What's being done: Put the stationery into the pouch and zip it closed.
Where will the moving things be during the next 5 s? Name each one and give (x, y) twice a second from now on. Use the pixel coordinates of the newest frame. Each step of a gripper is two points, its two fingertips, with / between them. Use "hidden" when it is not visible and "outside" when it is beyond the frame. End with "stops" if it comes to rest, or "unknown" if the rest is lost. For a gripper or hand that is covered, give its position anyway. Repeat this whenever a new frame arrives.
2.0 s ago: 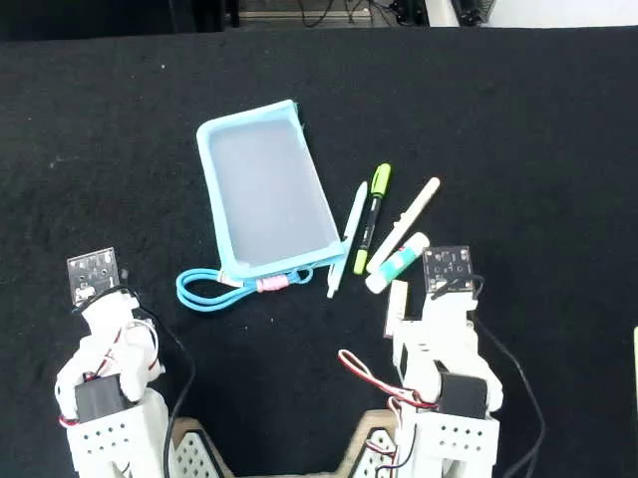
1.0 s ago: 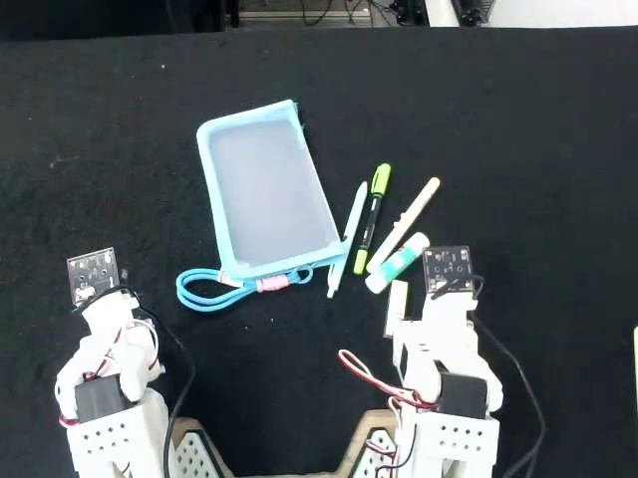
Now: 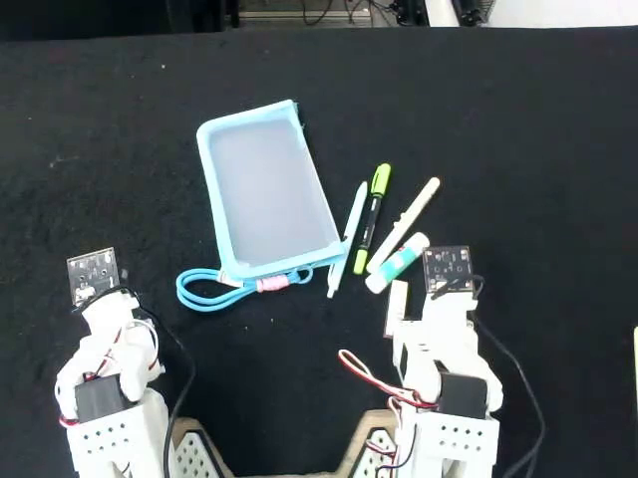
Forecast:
left gripper: (108, 286)/(116, 284) (95, 274)/(103, 272) (81, 263)/(90, 260) (84, 257)/(93, 255) (90, 253)/(98, 251) (96, 248)/(104, 247) (85, 251)/(93, 250) (69, 257)/(77, 254) (53, 263)/(61, 259) stops
right gripper: (433, 289)/(442, 289) (433, 272)/(448, 274) (433, 254)/(455, 259) (391, 271)/(413, 268) (339, 295)/(358, 283) (287, 320)/(304, 299) (264, 320)/(280, 296) (249, 313)/(264, 288) (234, 307)/(247, 280) (234, 298)/(241, 284) (270, 277)/(275, 267)

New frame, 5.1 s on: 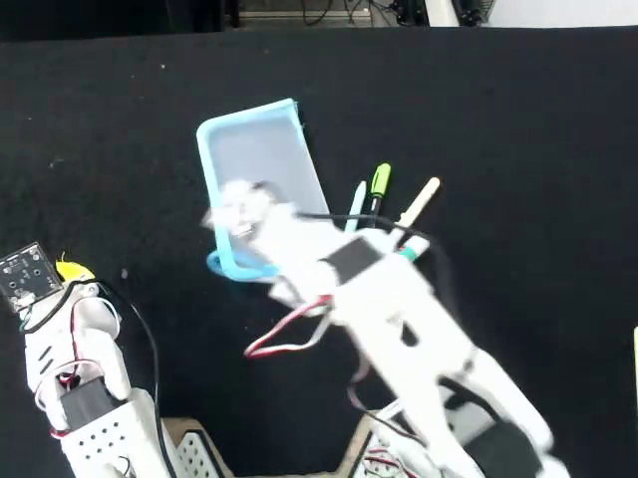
blue mesh zipper pouch: (267, 192) (267, 192) (267, 192) (267, 192) (267, 192) (267, 192) (268, 193) (270, 194) (301, 229) (304, 227) (283, 220)
left gripper: (50, 264)/(58, 260) (50, 264)/(58, 260) (50, 264)/(58, 260) (50, 264)/(58, 260) (50, 264)/(58, 260) (50, 264)/(58, 260) (50, 264)/(58, 260) (50, 264)/(58, 260) (50, 264)/(58, 260) (50, 264)/(58, 260) (69, 244)/(77, 241)
right gripper: (278, 272)/(284, 263) (396, 276)/(402, 267) (382, 281)/(392, 265) (368, 287)/(383, 264) (358, 286)/(373, 264) (349, 284)/(363, 264) (352, 280)/(364, 264) (363, 272)/(371, 263) (409, 296)/(417, 288) (402, 282)/(410, 274) (366, 266)/(374, 258)

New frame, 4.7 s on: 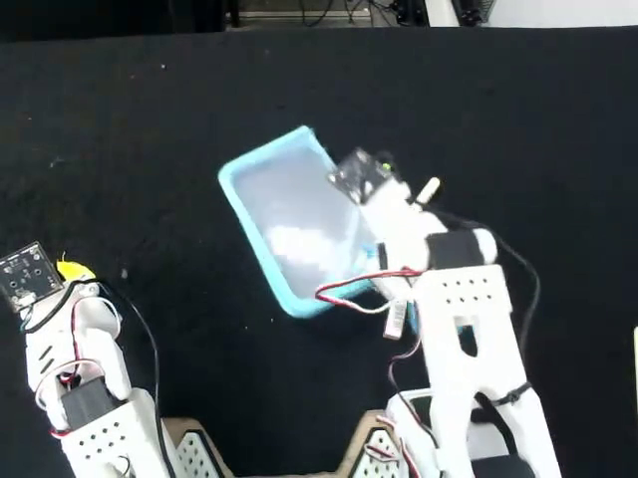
blue mesh zipper pouch: (302, 221) (271, 219) (247, 218) (251, 225) (256, 232) (257, 234) (240, 214) (221, 197) (220, 193) (221, 181) (213, 176)
left gripper: (50, 264)/(58, 260) (82, 230)/(90, 228) (107, 204)/(114, 203) (101, 210)/(109, 208) (96, 215)/(103, 213) (94, 218)/(101, 217) (114, 214)/(121, 213) (146, 214)/(160, 214) (167, 221)/(192, 222) (192, 226)/(215, 229) (202, 228)/(220, 235)
right gripper: (394, 272)/(402, 264) (347, 262)/(355, 255) (311, 259)/(320, 251) (322, 282)/(331, 274) (332, 305)/(341, 297) (340, 317)/(348, 309) (320, 286)/(329, 278) (280, 256)/(289, 247) (260, 242)/(269, 232) (236, 240)/(247, 228) (229, 256)/(240, 242)

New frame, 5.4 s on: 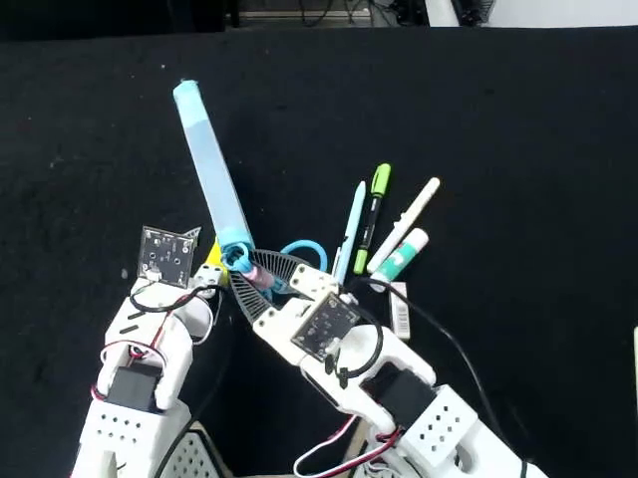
blue mesh zipper pouch: (214, 177) (231, 189) (224, 187) (211, 190) (220, 190) (223, 180) (215, 192) (207, 201) stops
left gripper: (200, 227)/(219, 234) (167, 224)/(189, 223) (189, 228)/(209, 233) (217, 234)/(233, 246) (197, 237)/(216, 244) (166, 235)/(189, 236) (171, 229)/(193, 232) (188, 236)/(216, 249) (206, 251)/(242, 272) (226, 259)/(256, 281) (242, 263)/(264, 281)
right gripper: (228, 264)/(239, 250) (230, 276)/(241, 262) (233, 262)/(245, 248) (237, 265)/(249, 251) (249, 280)/(260, 266) (252, 279)/(265, 265) (251, 290)/(263, 276) stops

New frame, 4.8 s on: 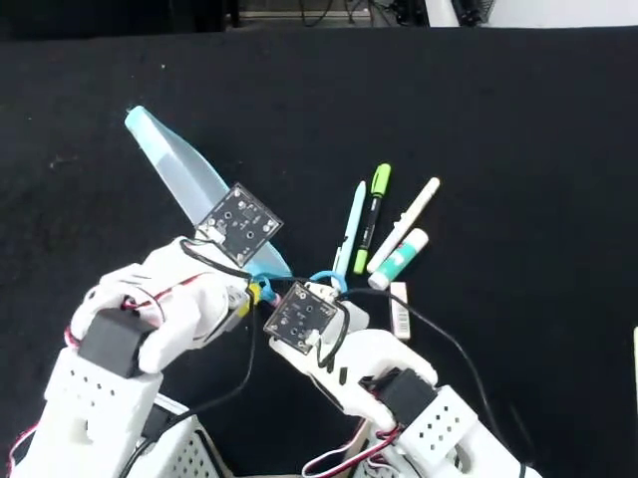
blue mesh zipper pouch: (206, 201) (206, 201) (204, 198) (212, 197) (219, 196) (223, 199) (224, 203) (225, 207) (204, 203) (190, 198) (199, 199)
left gripper: (235, 261)/(262, 284) (251, 265)/(265, 278) (252, 263)/(259, 269) (230, 243)/(238, 248) (209, 224)/(218, 228) (193, 217)/(202, 222) (181, 220)/(190, 225) (169, 222)/(177, 228) (139, 210)/(147, 215) (119, 225)/(128, 228) (137, 219)/(146, 224)
right gripper: (254, 294)/(265, 280) (254, 294)/(265, 280) (258, 289)/(269, 275) (273, 269)/(284, 256) (287, 250)/(299, 237) (288, 239)/(299, 227) (278, 235)/(289, 222) (269, 231)/(279, 218) (287, 222)/(298, 209) (289, 216)/(300, 203) (290, 215)/(301, 203)

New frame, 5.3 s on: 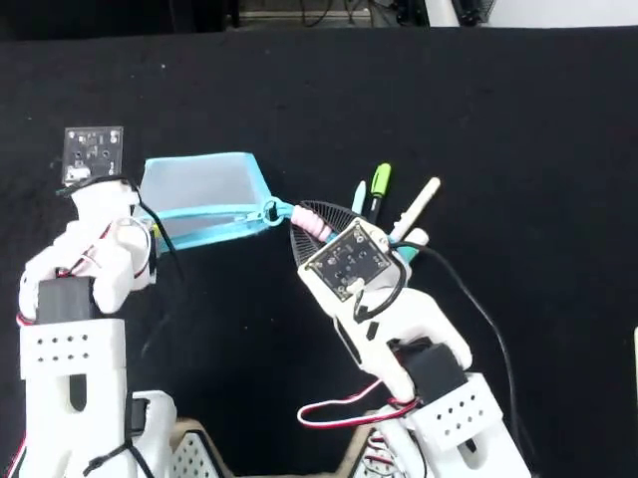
blue mesh zipper pouch: (204, 200) (205, 199) (206, 197) (203, 195) (199, 192) (196, 190) stops
right gripper: (291, 215)/(302, 202) (305, 215)/(316, 202) (318, 214)/(330, 201) (315, 229)/(327, 216) (307, 248)/(320, 234) (308, 256)/(322, 243) (344, 223)/(361, 214) (372, 193)/(393, 188) (373, 176)/(395, 173) (374, 159)/(397, 158) (375, 149)/(399, 149)

